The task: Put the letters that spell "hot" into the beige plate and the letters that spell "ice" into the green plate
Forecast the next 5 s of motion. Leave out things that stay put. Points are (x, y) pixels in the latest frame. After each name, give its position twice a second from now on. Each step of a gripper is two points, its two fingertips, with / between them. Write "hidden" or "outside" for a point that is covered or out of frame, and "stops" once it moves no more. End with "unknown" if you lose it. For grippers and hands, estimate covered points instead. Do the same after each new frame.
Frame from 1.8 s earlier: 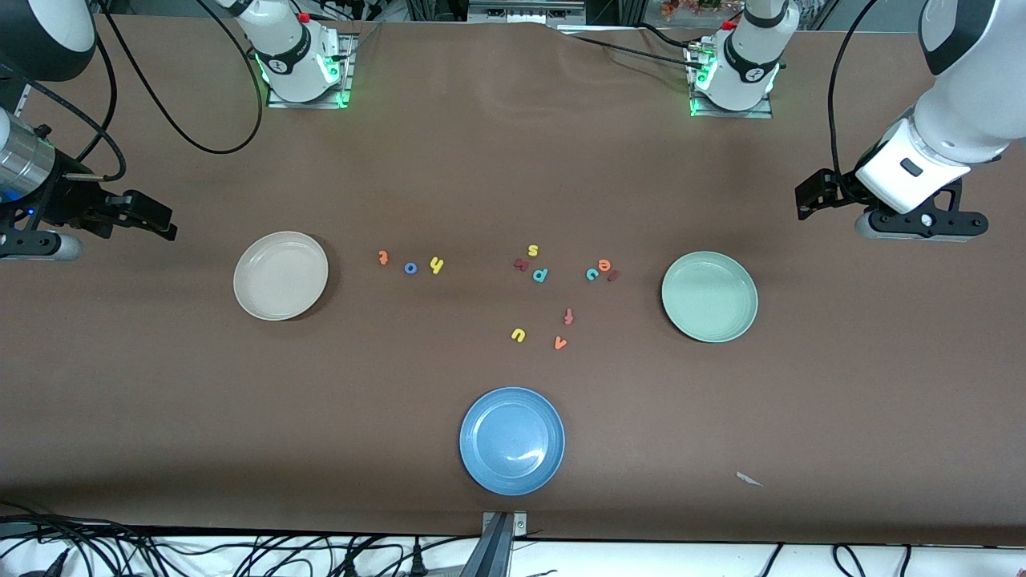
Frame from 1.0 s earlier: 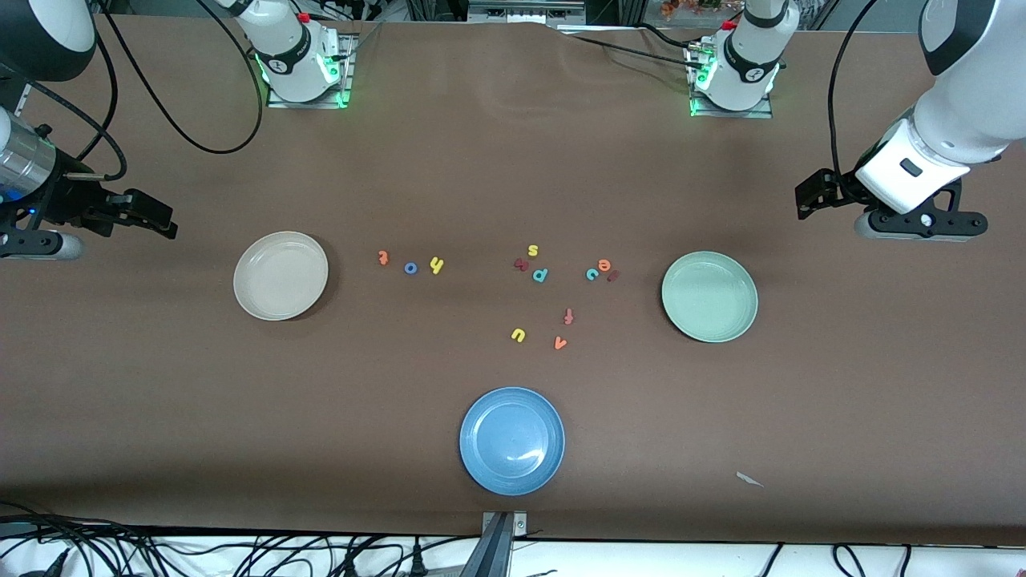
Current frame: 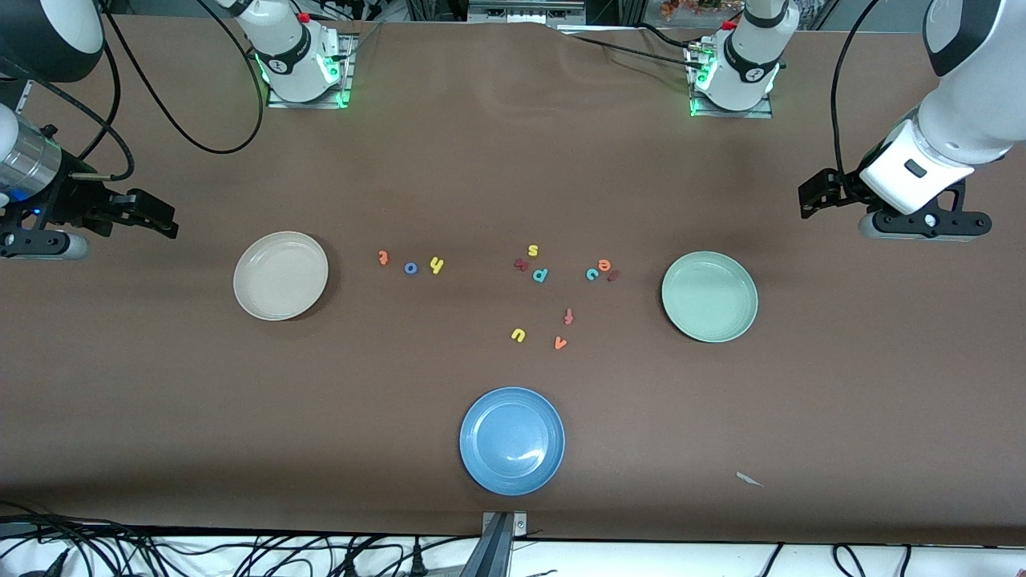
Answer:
robot's left gripper: (805, 212)/(866, 214) (801, 210)/(861, 213) (762, 211)/(821, 218) (707, 229)/(760, 241) (645, 243)/(691, 262) (611, 250)/(650, 272) (589, 260)/(616, 287) (580, 257)/(603, 283) (583, 259)/(601, 281) (588, 270)/(594, 278) (586, 275)/(592, 283)
robot's right gripper: (114, 232)/(173, 233) (118, 232)/(177, 234) (128, 230)/(186, 234) (128, 230)/(186, 234) (135, 230)/(193, 233) (234, 234)/(289, 238) (319, 253)/(366, 252) (356, 256)/(392, 253) (370, 256)/(391, 254) stops

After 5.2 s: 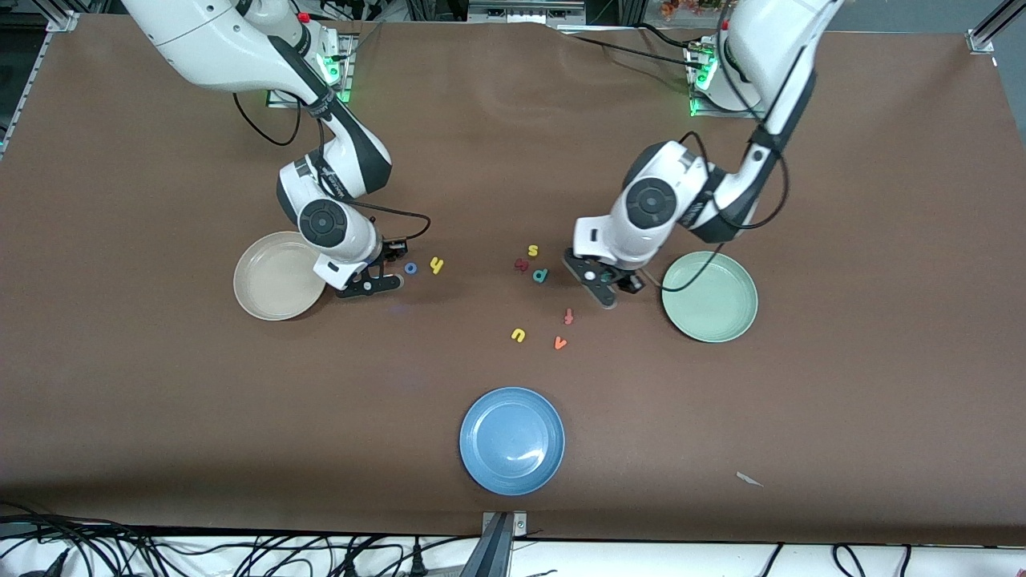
robot's left gripper: (605, 272)/(612, 280) (700, 291)/(706, 300) (688, 287)/(703, 308) (673, 277)/(706, 306) (652, 278)/(693, 294) (650, 284)/(695, 293) (650, 283)/(695, 286) (635, 278)/(679, 271) (599, 264)/(639, 248) stops
robot's right gripper: (377, 259)/(393, 256) (380, 259)/(388, 258) (355, 260)/(364, 259) (271, 267)/(281, 267) (257, 268)/(265, 268) (245, 273)/(277, 273) (306, 268)/(351, 269) (374, 268)/(409, 271) (395, 270)/(420, 271) stops

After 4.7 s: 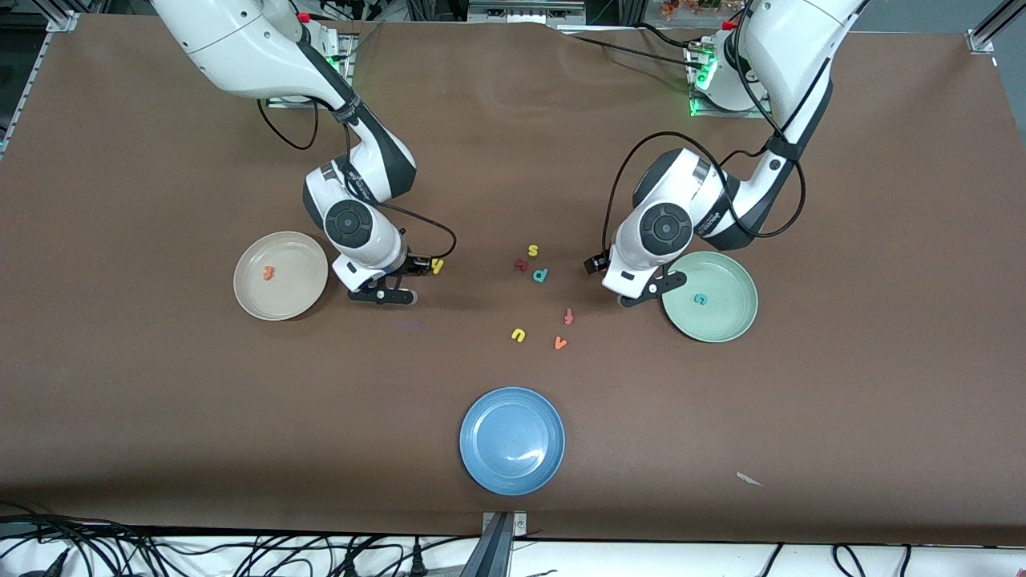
robot's left gripper: (597, 264)/(636, 248) (597, 265)/(636, 249) (596, 266)/(634, 250) (589, 267)/(626, 250) (587, 267)/(625, 250) (587, 267)/(624, 250) (587, 267)/(618, 253) (591, 265)/(605, 258) (593, 264)/(603, 259) (607, 263)/(618, 257) (661, 284)/(673, 280)
robot's right gripper: (401, 270)/(418, 271) (403, 270)/(415, 271) (397, 268)/(409, 269) (327, 268)/(340, 269) (285, 270)/(298, 269) (278, 272)/(301, 270) (310, 263)/(350, 263) (386, 245)/(420, 262) (425, 246)/(453, 268) stops

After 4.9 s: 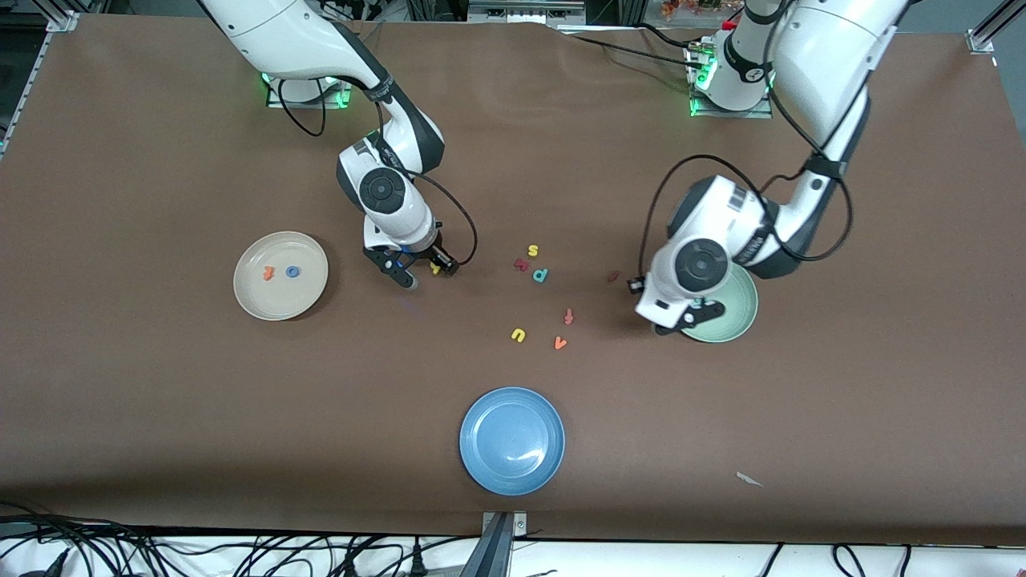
yellow letter h: (436, 264) (436, 264) (436, 264) (436, 264) hidden hidden hidden hidden hidden hidden (309, 266)
robot's left gripper: (648, 279)/(660, 275) (684, 291)/(697, 289) (676, 291)/(688, 290) (668, 294)/(697, 291) (645, 292)/(688, 290) (610, 270)/(651, 276) (599, 261)/(639, 272) (602, 264)/(630, 278) (608, 270)/(620, 277) (617, 273)/(621, 275) (676, 284)/(680, 286)
robot's right gripper: (428, 251)/(450, 268) (430, 253)/(446, 267) (429, 255)/(444, 268) (427, 256)/(443, 268) (430, 259)/(439, 267) (424, 258)/(433, 264) (378, 260)/(389, 266) (287, 265)/(299, 268) (286, 264)/(298, 266) (296, 264)/(307, 266) (280, 269)/(312, 273)

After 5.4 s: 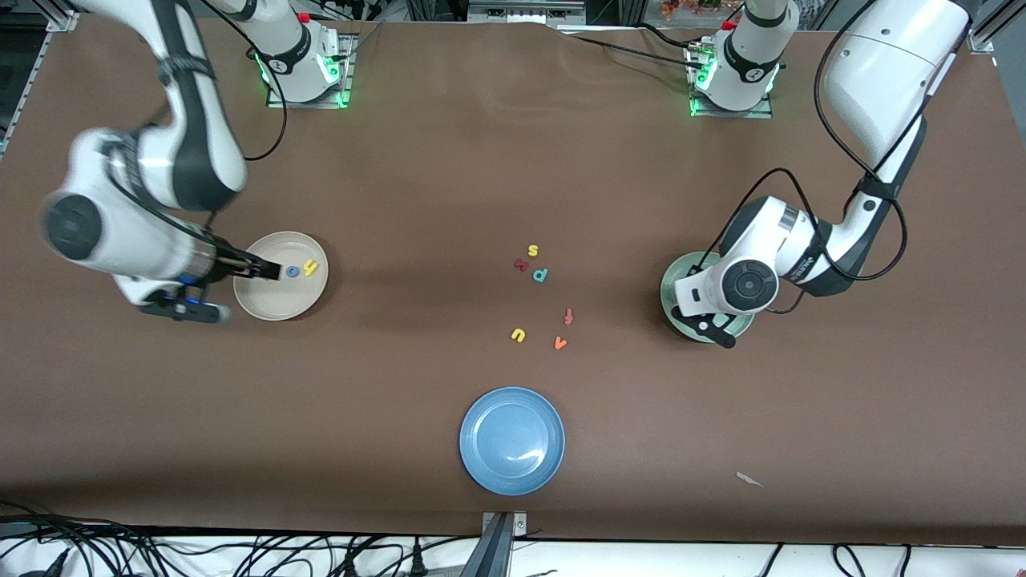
robot's left gripper: (711, 286)/(715, 288) (716, 282)/(731, 290) (732, 290)/(779, 311) (786, 283)/(849, 300) (836, 231)/(904, 249) (821, 208)/(887, 223) (812, 205)/(877, 218) (818, 202)/(882, 214) stops
robot's right gripper: (234, 267)/(279, 274) (158, 244)/(213, 251) (164, 245)/(221, 250) (158, 244)/(216, 248) stops

